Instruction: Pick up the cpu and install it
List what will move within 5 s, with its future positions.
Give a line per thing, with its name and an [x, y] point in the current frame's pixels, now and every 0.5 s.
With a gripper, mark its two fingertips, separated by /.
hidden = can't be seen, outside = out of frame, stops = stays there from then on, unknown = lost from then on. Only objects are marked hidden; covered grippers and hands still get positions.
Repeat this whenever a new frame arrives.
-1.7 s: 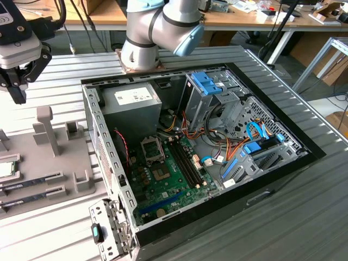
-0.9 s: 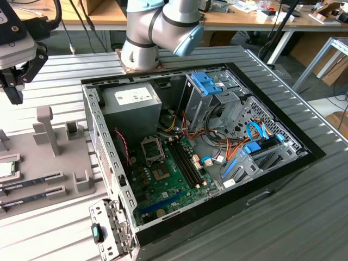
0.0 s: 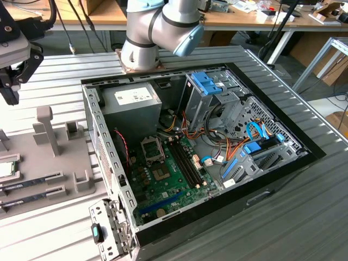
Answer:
gripper: [14, 100]/[14, 100] [11, 100]/[11, 100] [8, 100]/[8, 101] [6, 101]/[5, 101] outside outside outside outside outside outside outside

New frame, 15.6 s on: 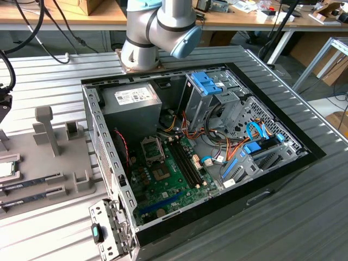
gripper: outside outside outside outside outside outside [4, 135]/outside [5, 135]/outside [5, 137]/outside stops

